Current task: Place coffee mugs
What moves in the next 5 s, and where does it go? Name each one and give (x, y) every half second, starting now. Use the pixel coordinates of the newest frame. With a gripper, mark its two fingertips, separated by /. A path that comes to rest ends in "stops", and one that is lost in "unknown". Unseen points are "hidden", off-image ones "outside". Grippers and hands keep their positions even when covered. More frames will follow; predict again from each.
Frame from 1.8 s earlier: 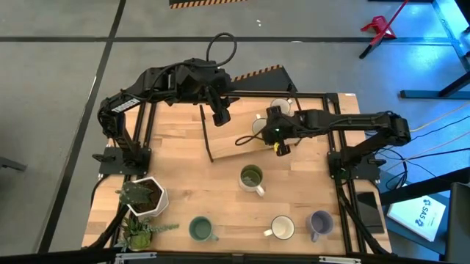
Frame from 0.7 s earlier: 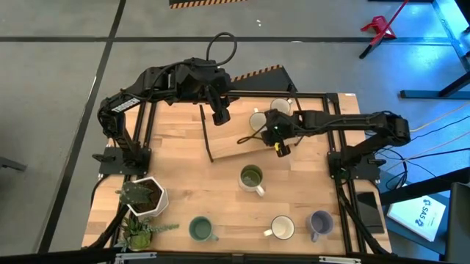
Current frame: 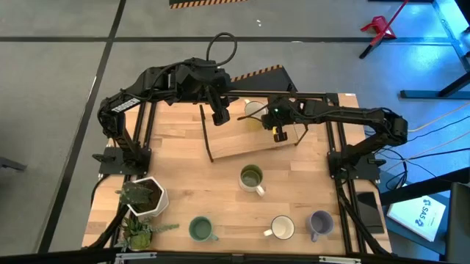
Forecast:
robot's left gripper: (236, 90)/(238, 97) (237, 94)/(239, 101) (235, 119)/(234, 127) (248, 145)/(245, 153) (255, 150)/(252, 158) (269, 159)/(268, 168) (263, 183)/(262, 192) (255, 185)/(254, 193) (249, 182)/(248, 188) (247, 186)/(247, 187) (239, 150)/(240, 150)
robot's right gripper: (266, 119)/(266, 119) (271, 119)/(271, 119) (310, 174)/(309, 168) (322, 214)/(321, 205) (331, 241)/(328, 232) (333, 233)/(329, 224) (326, 229)/(323, 220) (324, 230)/(321, 221) (322, 229)/(320, 220) (321, 228)/(319, 219) (318, 226)/(316, 217)

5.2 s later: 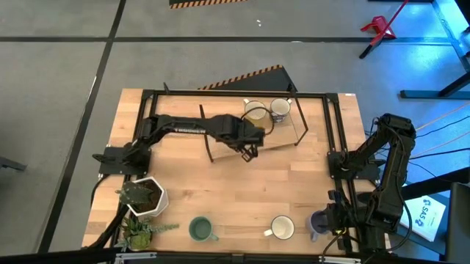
robot's left gripper: (238, 142)/(238, 142) (232, 130)/(232, 130) (231, 127)/(231, 127) (230, 122)/(230, 122) (229, 126)/(229, 126) (226, 121)/(231, 123) (229, 115)/(234, 119) (252, 114)/(256, 120) (253, 112)/(256, 119) (256, 114)/(257, 120) (256, 117)/(256, 124)

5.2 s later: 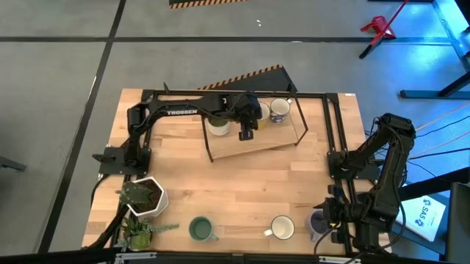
yellow mug with white interior: (259, 116) (257, 115) (253, 115) (250, 114) hidden hidden hidden (250, 114) stops
robot's left gripper: (255, 117)/(256, 123) (252, 116)/(253, 122) (249, 116)/(249, 121) (252, 115)/(253, 121) (257, 113)/(258, 121) (265, 111)/(266, 120) (273, 109)/(274, 118) (273, 113)/(273, 123) (225, 169)/(222, 180) (204, 202)/(204, 213) (200, 233)/(198, 243)
robot's right gripper: (314, 218)/(313, 209) (314, 218)/(314, 209) (314, 218)/(313, 209) (314, 218)/(313, 209) (314, 218)/(313, 209) (313, 217)/(313, 208) (309, 212)/(309, 203) (302, 207)/(303, 198) (304, 210)/(304, 201) (305, 211)/(305, 203) (307, 213)/(306, 204)

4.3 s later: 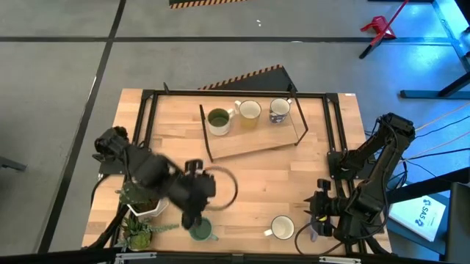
robot's left gripper: (210, 191)/(209, 202) (200, 227)/(199, 238) (198, 235)/(196, 244) (207, 225)/(207, 228) (225, 209)/(225, 209) (248, 161)/(248, 161) (245, 137)/(245, 137) (245, 144)/(245, 144) (245, 141)/(246, 143) (247, 141)/(250, 147) (251, 142)/(254, 147)

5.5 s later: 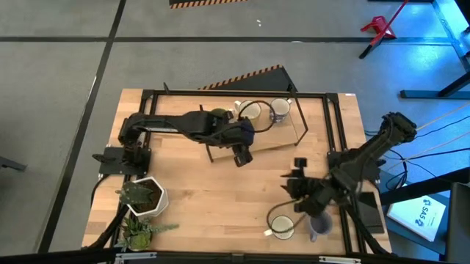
teal green mug: hidden (242, 136) (242, 136) (242, 136) (245, 136) (256, 136) (272, 134) hidden hidden (278, 133) (278, 133)
robot's left gripper: (245, 136)/(248, 142) (233, 135)/(236, 143) (213, 140)/(217, 149) (210, 141)/(213, 149) stops
robot's right gripper: (282, 186)/(282, 177) (259, 155)/(258, 146) (247, 147)/(245, 140) (242, 149)/(240, 142) (245, 145)/(244, 142) (256, 145)/(256, 145) (275, 142)/(275, 142) (276, 144)/(276, 144) (280, 144)/(278, 141) (284, 140)/(282, 133) (282, 152)/(282, 151)

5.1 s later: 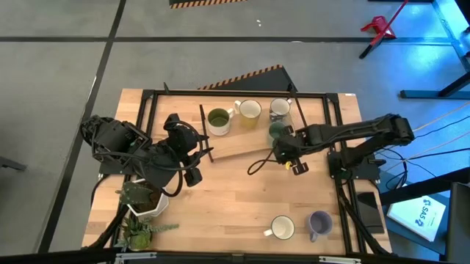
purple mug: (320, 224) (320, 224) (320, 224) (320, 224) (320, 224) (320, 224) (320, 224) (320, 224) (320, 224) (318, 222) (308, 214)
robot's left gripper: (210, 138)/(213, 147) (210, 138)/(213, 147) (210, 138)/(213, 147) (210, 138)/(213, 147) (210, 141)/(213, 149) (214, 144)/(218, 152) (222, 145)/(226, 152) (226, 148)/(229, 156) (230, 155)/(234, 163) (231, 160)/(234, 169) (231, 165)/(233, 174)
robot's right gripper: (284, 152)/(284, 152) (290, 151)/(290, 151) (287, 146)/(287, 146) (295, 133)/(295, 133) (289, 144)/(289, 144) (319, 193)/(318, 189) (332, 220)/(331, 211) (337, 229)/(335, 221) (334, 236)/(331, 228) (326, 234)/(322, 227) (304, 217)/(301, 210)

